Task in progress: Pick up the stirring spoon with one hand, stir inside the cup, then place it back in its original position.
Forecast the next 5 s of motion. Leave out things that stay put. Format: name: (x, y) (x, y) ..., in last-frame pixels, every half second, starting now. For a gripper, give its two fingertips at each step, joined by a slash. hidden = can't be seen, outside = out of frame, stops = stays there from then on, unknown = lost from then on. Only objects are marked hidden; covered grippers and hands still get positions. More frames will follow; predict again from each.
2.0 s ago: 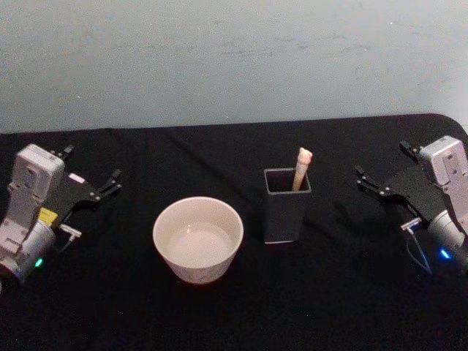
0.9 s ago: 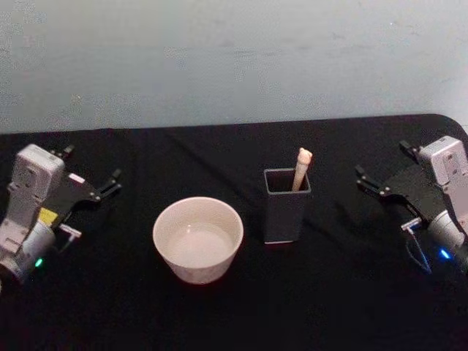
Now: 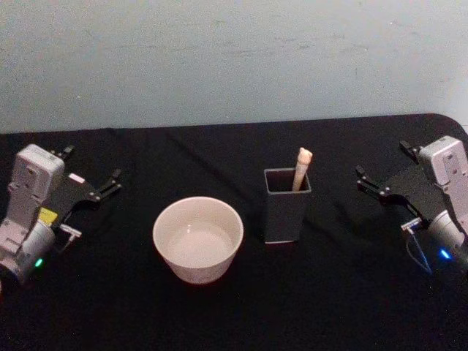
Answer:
robot's right gripper: (362, 170)/(404, 146) (362, 170)/(404, 146) (360, 170)/(402, 147) (343, 169)/(383, 144) (318, 178)/(351, 152) (292, 167)/(324, 144) (284, 166)/(316, 143) (284, 167)/(316, 144) (287, 163)/(311, 146) (296, 158)/(305, 151) (296, 158)/(303, 152)

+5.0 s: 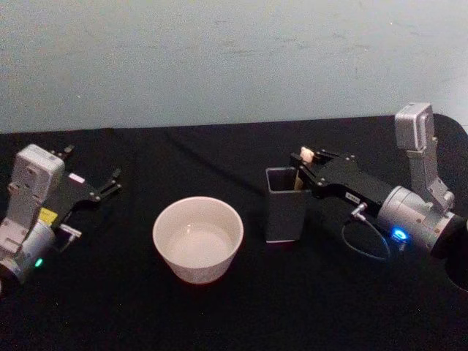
metal spoon with beige handle: (296, 187) (295, 174) (298, 156) (301, 135) (293, 117) (263, 119) (224, 148) (210, 186) (206, 196) (206, 200) (206, 203)
robot's right gripper: (296, 158)/(303, 152) (295, 142)/(303, 136) (299, 124)/(307, 117) (306, 102)/(314, 95) (304, 79)/(313, 72) (265, 82)/(273, 74) (224, 117)/(231, 107) (205, 158)/(210, 148) (199, 170)/(204, 160) (194, 174)/(199, 164) (192, 180)/(197, 170)

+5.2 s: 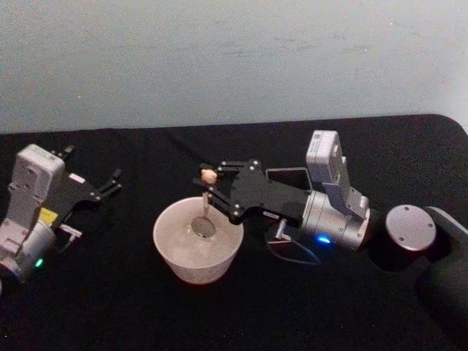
metal spoon with beige handle: (205, 205) (209, 212) (213, 220) (213, 216) (212, 209) (214, 207) (210, 221) (200, 221) (208, 208) (213, 220) (206, 220)
robot's right gripper: (198, 180)/(203, 170) (209, 190)/(214, 179) (206, 198)/(210, 187) (197, 199)/(201, 188) (190, 179)/(195, 168) (208, 181)/(213, 171) (205, 200)/(209, 190) (186, 197)/(191, 187) (201, 182)/(206, 172) (210, 192)/(215, 182) (190, 207)/(195, 196)

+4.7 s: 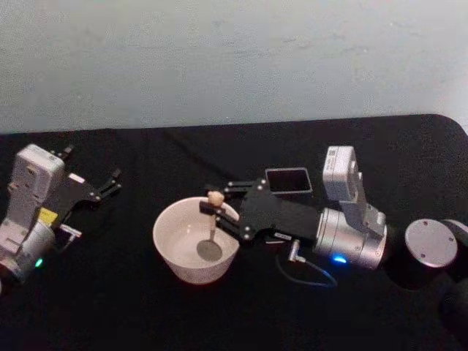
metal spoon with beige handle: (212, 227) (202, 214) (207, 209) (216, 209) (205, 212) (198, 211) (214, 197) (229, 163) (259, 140) (288, 136) (297, 144)
robot's right gripper: (204, 204)/(208, 193) (186, 198)/(191, 187) (201, 178)/(206, 168) (212, 187)/(217, 177) (196, 206)/(201, 195) (189, 185)/(194, 175) (204, 177)/(210, 167) (223, 137)/(228, 127) (259, 111)/(264, 100) (295, 103)/(301, 93) (301, 115)/(307, 105)

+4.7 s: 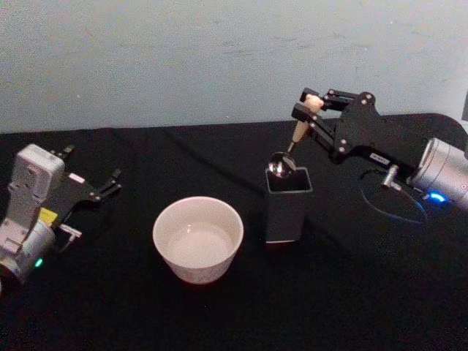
metal spoon with beige handle: (296, 137) (297, 148) (298, 160) (294, 174) (290, 188) (291, 191) (293, 192) stops
robot's right gripper: (299, 107)/(305, 97) (301, 118)/(307, 108) (295, 131)/(301, 122) (286, 147)/(293, 139) (285, 163)/(291, 156) (285, 166)/(291, 159) (280, 169)/(294, 154) (274, 176)/(300, 147) (308, 101)/(347, 77) (326, 143)/(365, 127) (318, 164)/(355, 147)

